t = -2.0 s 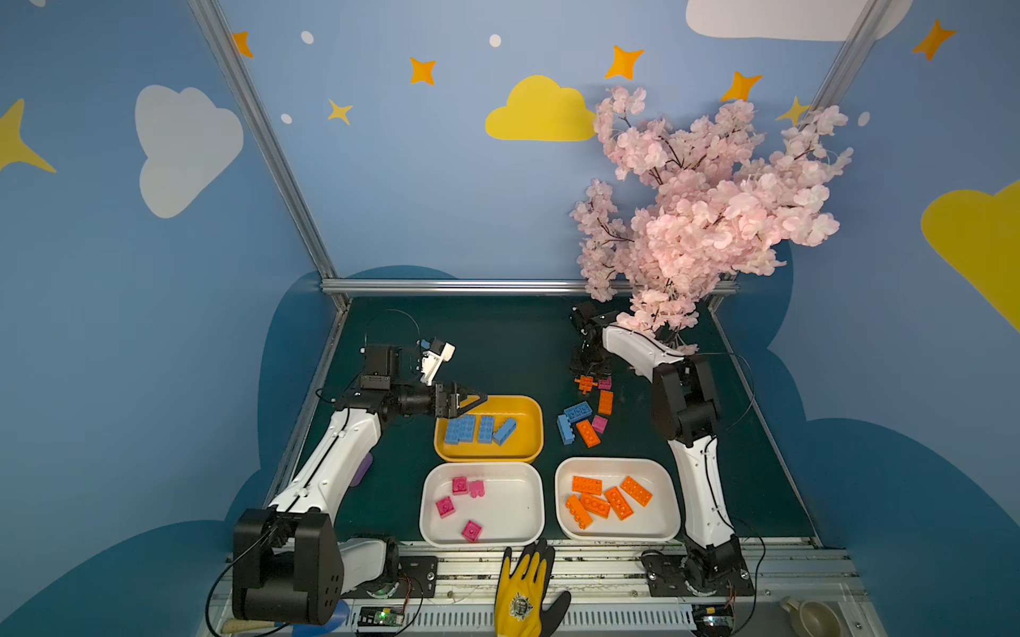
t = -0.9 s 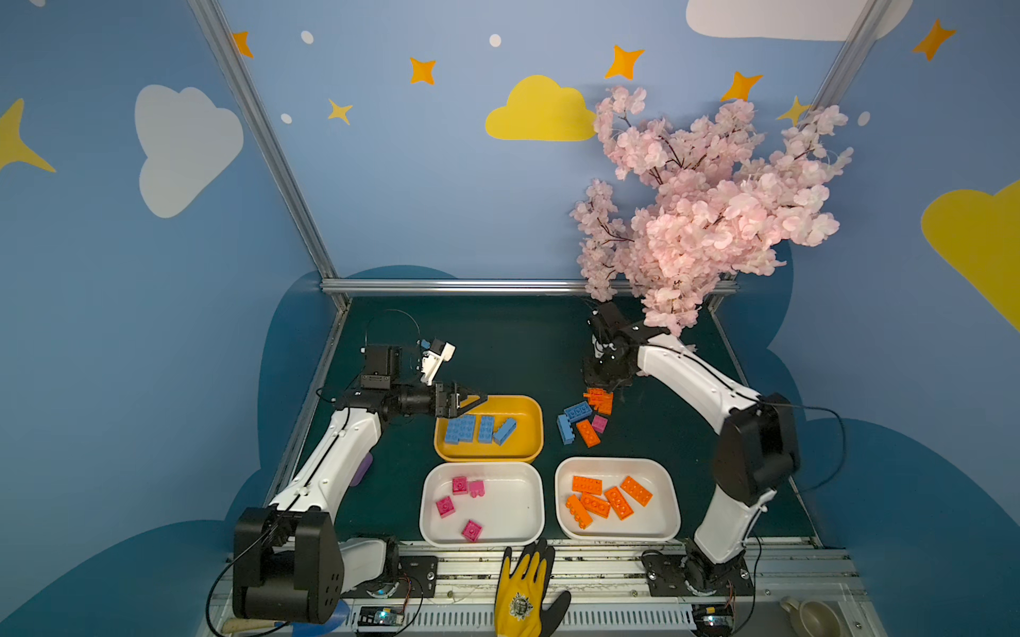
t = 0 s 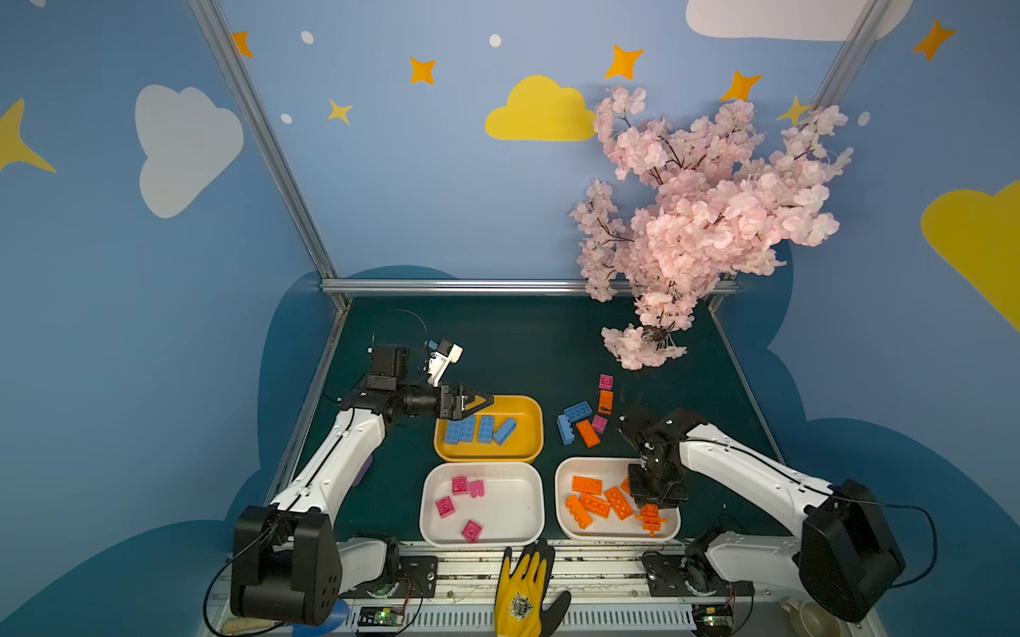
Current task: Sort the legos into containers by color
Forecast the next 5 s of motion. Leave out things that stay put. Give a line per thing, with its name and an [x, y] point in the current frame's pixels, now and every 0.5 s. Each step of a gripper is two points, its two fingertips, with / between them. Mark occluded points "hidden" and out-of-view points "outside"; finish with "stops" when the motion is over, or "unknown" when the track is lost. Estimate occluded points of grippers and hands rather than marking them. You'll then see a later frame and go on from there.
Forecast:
blue lego brick: [577, 411] [577, 411] [577, 411] [577, 411] [577, 411] [577, 411] [577, 408] [569, 390] hidden hidden hidden
right gripper: [639, 505]/[658, 505] [630, 455]/[658, 462] [579, 411]/[599, 414] [575, 404]/[590, 415] [577, 403]/[586, 418] [575, 403]/[582, 419] [574, 403]/[580, 416] [569, 385]/[575, 397] [548, 401]/[548, 411] [527, 417]/[520, 426] [530, 404]/[524, 416]

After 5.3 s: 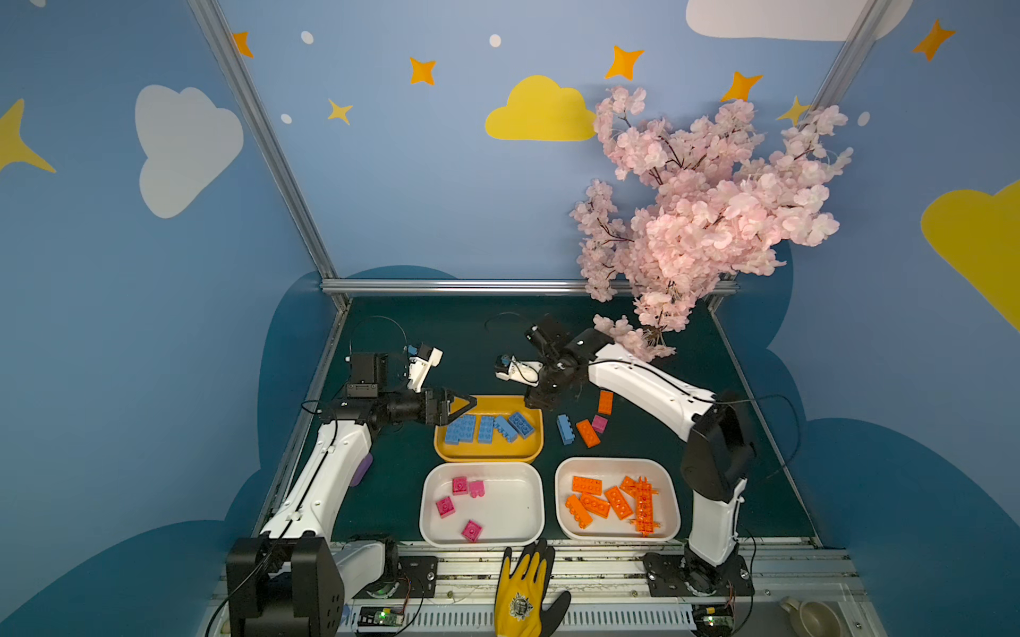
blue lego brick: [566, 428] [566, 428] [566, 430] [553, 426] [525, 427] [507, 442] stops
right gripper: [534, 395]/[529, 408] [556, 422]/[575, 420] [555, 432]/[575, 427] [547, 428]/[560, 422] [523, 431]/[534, 423] [514, 441]/[524, 433] [532, 439]/[547, 433] [568, 444]/[587, 438] [579, 442]/[600, 435] [579, 437]/[596, 431] [593, 431]/[608, 426]

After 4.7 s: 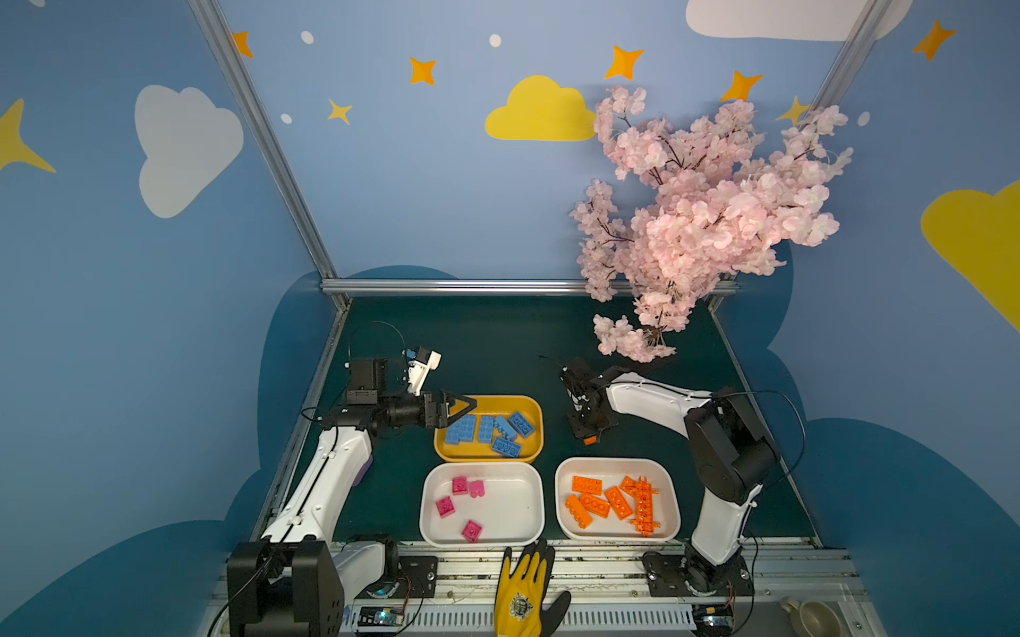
orange lego brick: [586, 433] [604, 434] [620, 497] stops
small pink lego brick: hidden hidden [599, 422] [599, 422] hidden [599, 422] [599, 422] [551, 448] [497, 499] [490, 508] [489, 510]
right gripper: [579, 436]/[594, 430] [599, 438]/[614, 433] [613, 496]/[628, 493] [603, 460]/[624, 458] [592, 431]/[615, 436] [589, 422]/[610, 428] [592, 422]/[607, 427] [547, 451]/[558, 445] [499, 509]/[501, 495] [530, 476]/[539, 461] [579, 442]/[597, 438]

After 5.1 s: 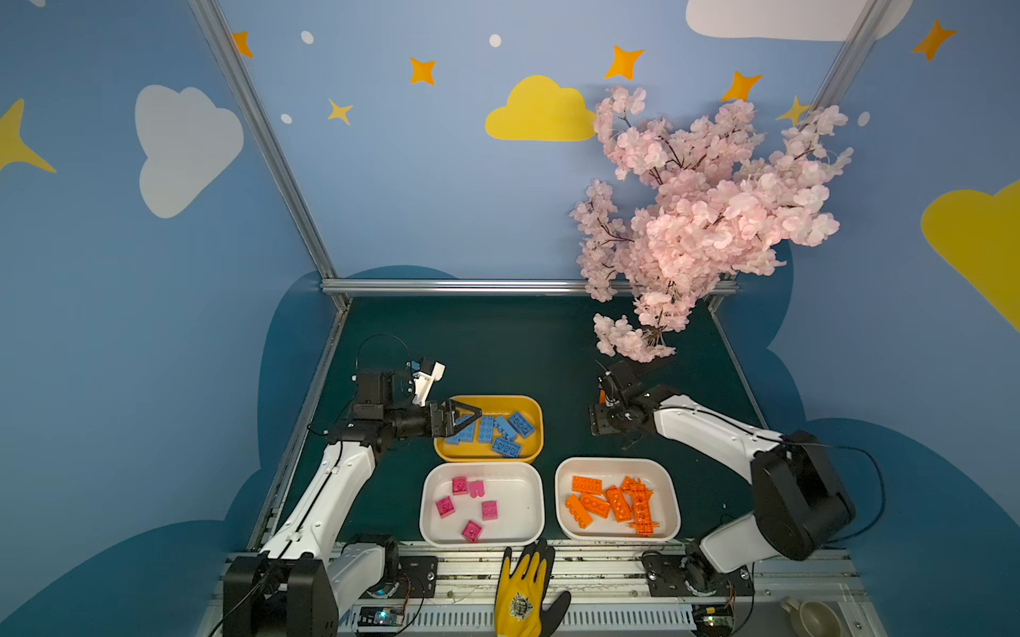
orange lego brick with white print: [606, 403] [606, 403] [604, 403] [602, 403] [571, 400] [604, 498] [604, 514] stops
right gripper: [593, 433]/[614, 433] [591, 403]/[615, 404] [596, 404]/[612, 406] [594, 404]/[610, 406] [571, 411]/[580, 401] [598, 500]/[614, 498] [611, 474]/[631, 475] [603, 420]/[622, 422] [597, 390]/[617, 392] [597, 384]/[613, 386] [583, 399]/[595, 397]

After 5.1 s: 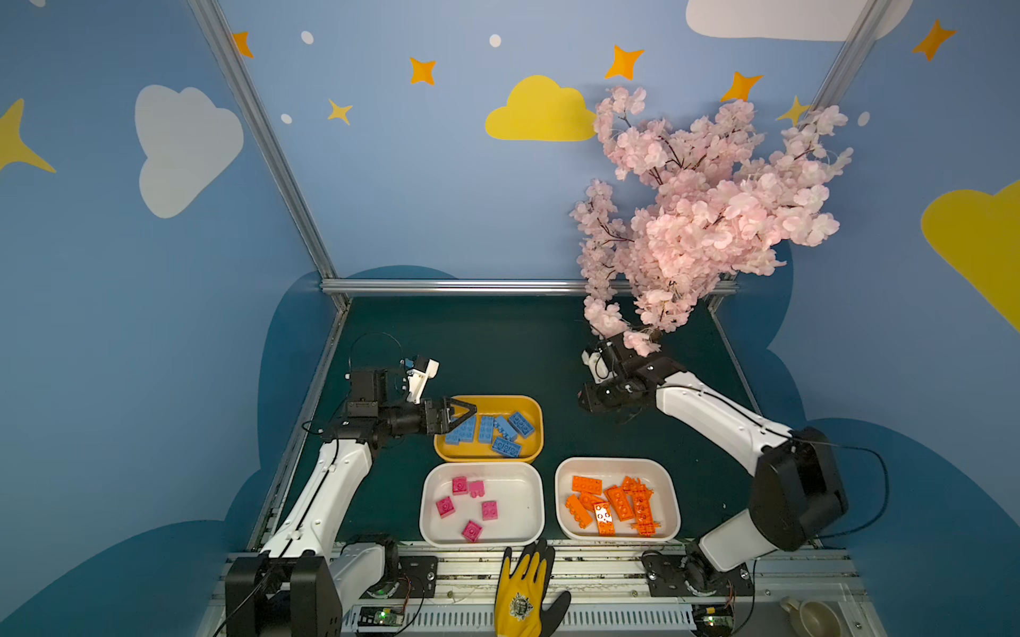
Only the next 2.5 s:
left gripper: [475, 411]/[475, 408] [475, 408]/[475, 404] [475, 408]/[475, 404] [438, 415]/[436, 396] [431, 411]/[430, 390] [435, 406]/[437, 385]
right gripper: [580, 403]/[591, 400] [525, 494]/[533, 480] [505, 492]/[520, 494] [583, 443]/[579, 423] [625, 421]/[621, 397] [644, 424]/[641, 400]

